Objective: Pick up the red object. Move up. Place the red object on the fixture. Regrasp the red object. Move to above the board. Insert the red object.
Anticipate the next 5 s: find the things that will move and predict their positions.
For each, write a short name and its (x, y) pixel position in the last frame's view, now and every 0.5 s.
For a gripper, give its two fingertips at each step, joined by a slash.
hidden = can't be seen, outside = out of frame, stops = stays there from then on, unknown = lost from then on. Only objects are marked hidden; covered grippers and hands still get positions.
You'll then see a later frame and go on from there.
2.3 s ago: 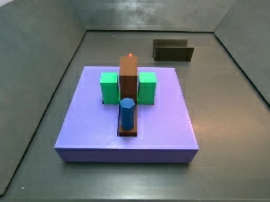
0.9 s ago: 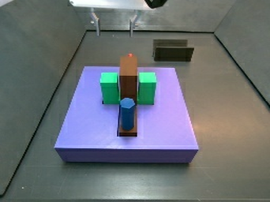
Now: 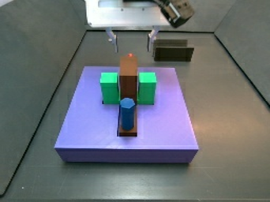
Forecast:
red peg: (130, 62) (130, 62) (130, 62) (130, 62) (129, 62) (129, 62) (129, 61) (132, 48) (144, 45) (159, 40) (172, 36)
gripper: (148, 50)/(117, 51) (146, 63)/(117, 64) (144, 71)/(117, 72) (136, 72)/(124, 73) (135, 73)/(123, 73) (135, 72)/(123, 72) (136, 70)/(124, 71) (136, 57)/(123, 58) (150, 51)/(136, 52) (166, 42)/(153, 44) (180, 36)/(168, 38)

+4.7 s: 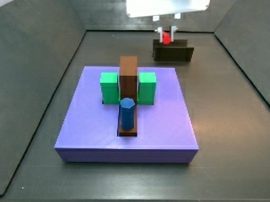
red peg: (166, 38) (177, 35) (176, 37) (175, 40) (174, 42) stops
gripper: (172, 40)/(159, 41) (183, 35)/(170, 36) (180, 42)/(168, 44) (182, 40)/(170, 42) (182, 39)/(170, 41) (183, 41)/(171, 43) (192, 37)/(165, 42) (195, 30)/(168, 36) (196, 30)/(169, 34) (193, 29)/(166, 33) (189, 34)/(162, 38)

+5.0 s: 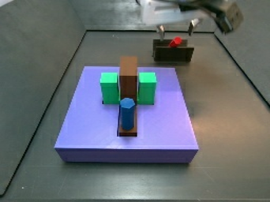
gripper: (189, 34)/(162, 38) (189, 40)/(163, 44) (187, 41)/(160, 44) (186, 41)/(160, 44) (186, 41)/(160, 44) (186, 41)/(160, 44) (187, 42)/(161, 43) (186, 41)/(160, 44) (186, 42)/(160, 44) stops

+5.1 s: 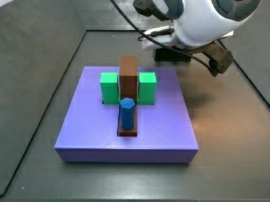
red peg: hidden hidden hidden hidden hidden hidden hidden hidden hidden (132, 0) (140, 0)
gripper: (186, 41)/(159, 46) (178, 43)/(166, 45) (179, 43)/(167, 45) (176, 45)/(165, 47) (177, 37)/(165, 39) outside outside outside outside outside outside

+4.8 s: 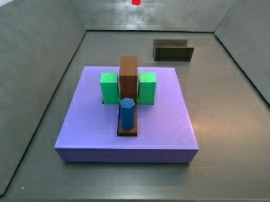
red peg: (136, 0) (145, 0) (147, 3) (127, 34) (127, 49) (131, 54) (121, 53) (129, 54) (127, 57) (129, 66) (127, 67)
gripper: outside outside outside (137, 19)/(118, 18) (136, 38)/(118, 38) (139, 43)/(121, 42) (129, 43)/(111, 42) (136, 44)/(119, 43) (134, 46)/(117, 45) (139, 57)/(122, 56) (135, 60)/(119, 58)

